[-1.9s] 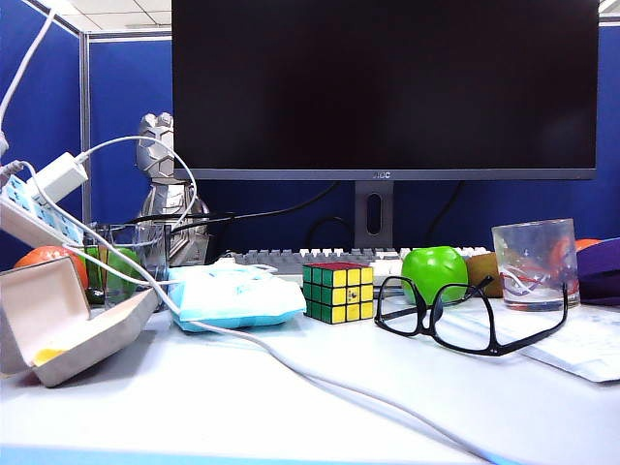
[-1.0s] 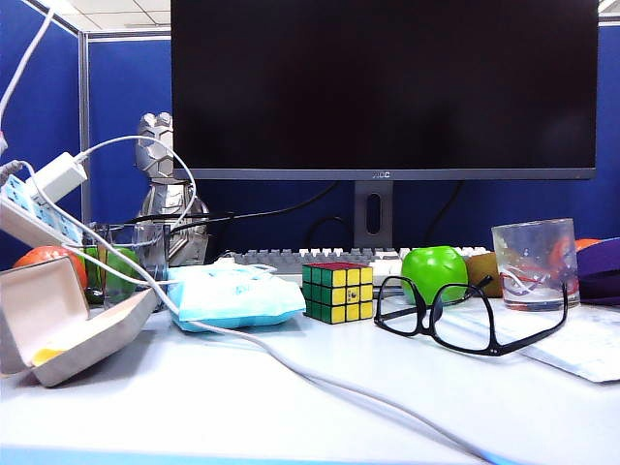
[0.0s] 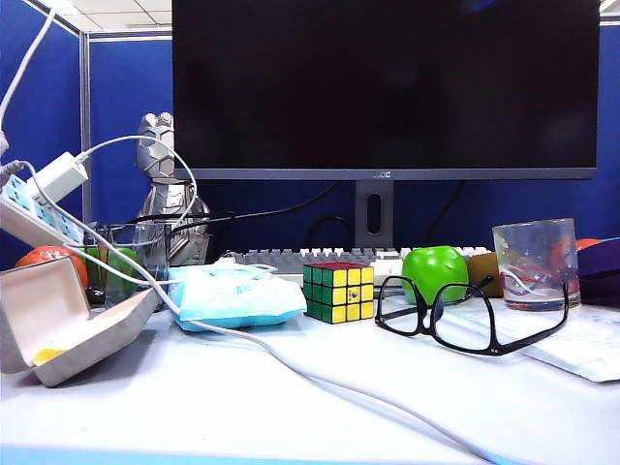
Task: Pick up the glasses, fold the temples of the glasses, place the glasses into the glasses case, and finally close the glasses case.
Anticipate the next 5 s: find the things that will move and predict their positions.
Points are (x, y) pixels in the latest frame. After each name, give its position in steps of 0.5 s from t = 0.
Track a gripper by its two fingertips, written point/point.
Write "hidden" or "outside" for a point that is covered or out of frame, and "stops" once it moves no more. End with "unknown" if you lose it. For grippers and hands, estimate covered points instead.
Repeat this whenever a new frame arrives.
black-framed glasses: (467, 317) (467, 317) (466, 317) (462, 322) (461, 323) (461, 323) (453, 317) (410, 208) hidden hidden hidden
robot's right gripper: (471, 7)/(471, 7) (394, 176)/(418, 185) (404, 288)/(427, 288) (413, 339)/(431, 338) (385, 302)/(413, 302) (396, 324)/(424, 323) (408, 343)/(415, 342) (369, 263)/(374, 264) outside outside outside

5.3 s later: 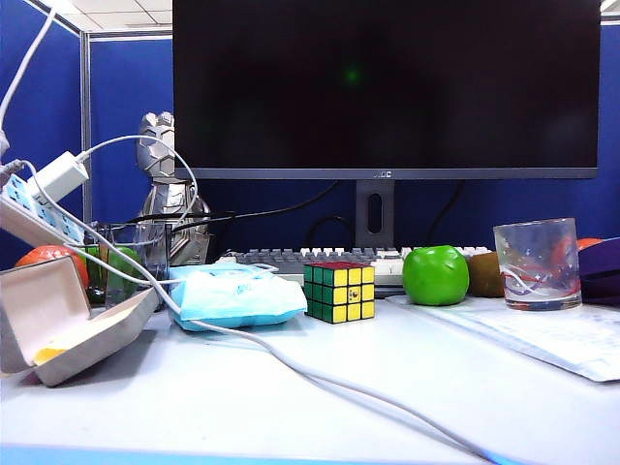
robot's left gripper: outside outside outside outside outside outside outside outside outside (141, 112)/(146, 110) (3, 220)/(28, 218)

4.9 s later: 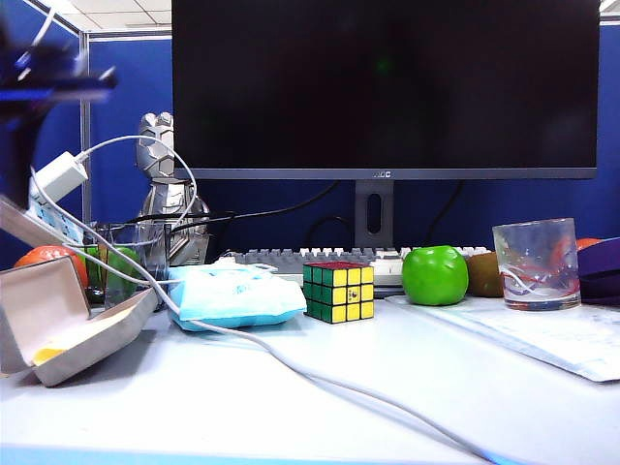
gray glasses case: (72, 323) (72, 323) (73, 322) (76, 319) (66, 302) (162, 246) (252, 242) (333, 267) (361, 305) (358, 326) (351, 327)
robot's left gripper: (26, 203)/(32, 203) outside/(86, 250) (27, 293)/(65, 290) (35, 294)/(51, 293) (10, 285)/(26, 283) (114, 244)/(128, 239) (215, 242)/(228, 236) (302, 243)/(314, 239) (322, 297)/(342, 293) (325, 239)/(374, 224) (261, 122)/(307, 112)
robot's right gripper: outside outside outside outside outside outside outside outside outside outside (472, 18)/(479, 24)

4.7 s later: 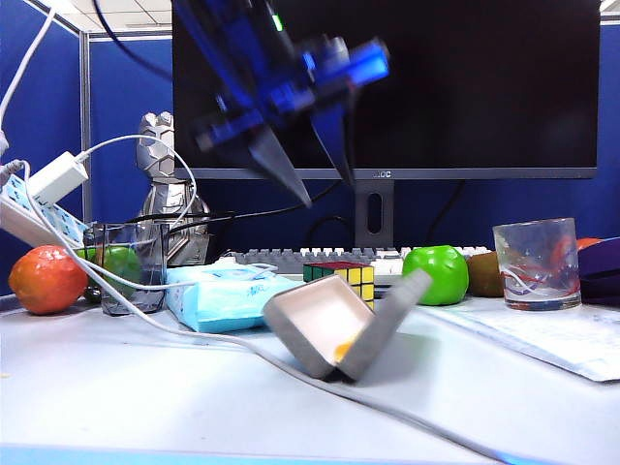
black-framed glasses: hidden (422, 82) (409, 133) (386, 172) (374, 215) (376, 268) (379, 301) (380, 316) (372, 323) (357, 321) (353, 319)
gray glasses case: (348, 326) (353, 328) (352, 329) (352, 329) (352, 329) (352, 329) (359, 327) (366, 326) (367, 325) (356, 328) (352, 329)
robot's left gripper: (307, 200)/(355, 186) (246, 95)/(293, 85) (222, 82)/(269, 75) (211, 82)/(250, 81) (206, 83)/(245, 82) (206, 83)/(245, 82) (206, 83)/(245, 82) (206, 83)/(245, 82) (206, 83)/(245, 82) (206, 83)/(245, 83) (211, 109)/(249, 110)
robot's right gripper: outside (448, 49)/(455, 55) (403, 140)/(410, 146) (369, 194)/(375, 200) (347, 239)/(353, 245) (353, 273)/(358, 279) (359, 294)/(364, 300) (357, 314)/(363, 320) (350, 307)/(367, 325) (344, 253)/(365, 278) (386, 239)/(413, 260)

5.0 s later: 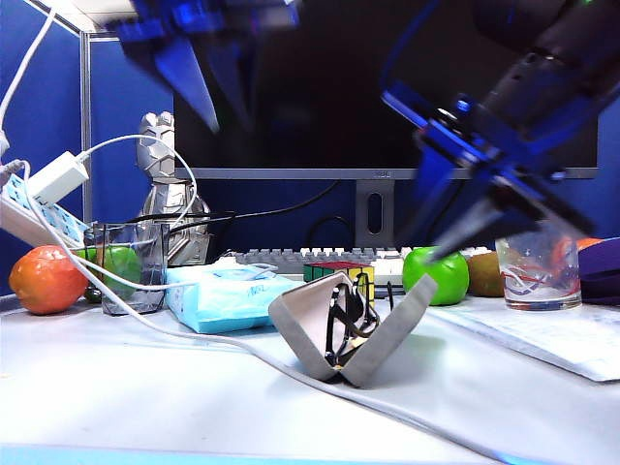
black-framed glasses: (353, 319) (353, 319) (353, 319) (353, 319) (353, 319) (353, 319) (356, 319) (366, 320) (357, 321) (336, 316) (351, 315)
gray glasses case: (352, 329) (352, 329) (352, 329) (352, 329) (352, 329) (352, 329) (352, 329) (352, 329) (352, 329) (333, 322) (344, 325)
robot's left gripper: (214, 120)/(251, 122) (228, 236)/(259, 241) (312, 233)/(332, 225) (342, 262)/(345, 260) (361, 282)/(364, 280) (346, 282)/(350, 280) (347, 309)/(352, 308) (377, 302)/(382, 300) (344, 299)/(348, 298) (330, 327)/(335, 327) (362, 326)/(367, 325)
robot's right gripper: (393, 243)/(421, 263) (422, 259)/(452, 275) (439, 268)/(470, 280) (453, 281)/(480, 289) (469, 290)/(495, 295) (481, 297)/(503, 300) (485, 311)/(485, 311) (464, 349)/(464, 349) (465, 352)/(465, 352) (464, 351)/(464, 351) (438, 358)/(438, 358)

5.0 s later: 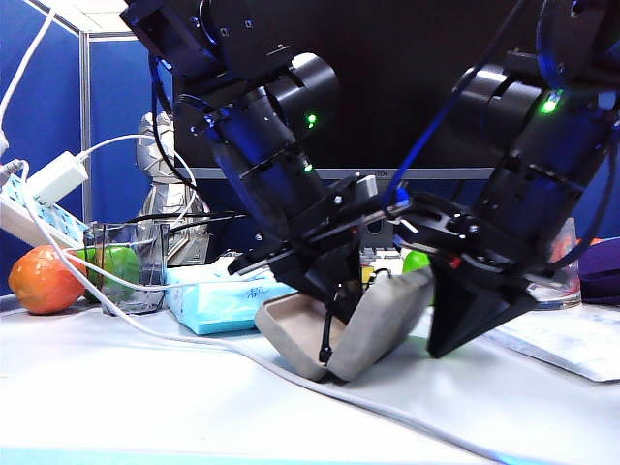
black-framed glasses: (353, 315) (360, 311) (355, 310) (348, 314) (346, 319) (351, 315) (357, 314) (334, 320) (324, 323) (329, 323) (346, 324)
gray glasses case: (345, 325) (345, 325) (343, 326) (343, 328) (344, 328) (344, 328) (344, 328) (342, 326) (340, 325) (345, 325) (358, 325)
robot's left gripper: (364, 325)/(368, 324) (382, 322)/(387, 320) (402, 313)/(406, 311) (359, 285)/(363, 284) (347, 296)/(352, 295) (363, 303)/(367, 302) (373, 302)/(377, 300) (346, 254)/(350, 252) (284, 247)/(288, 246) (297, 325)/(301, 324) (326, 325)/(330, 324)
robot's right gripper: (436, 358)/(436, 358) (430, 358)/(430, 358) (427, 360)/(427, 360) (428, 359)/(428, 359) (430, 361)/(430, 361) (425, 363)/(425, 363) (422, 355)/(422, 355) (421, 340)/(421, 340) (420, 315)/(420, 315) stops

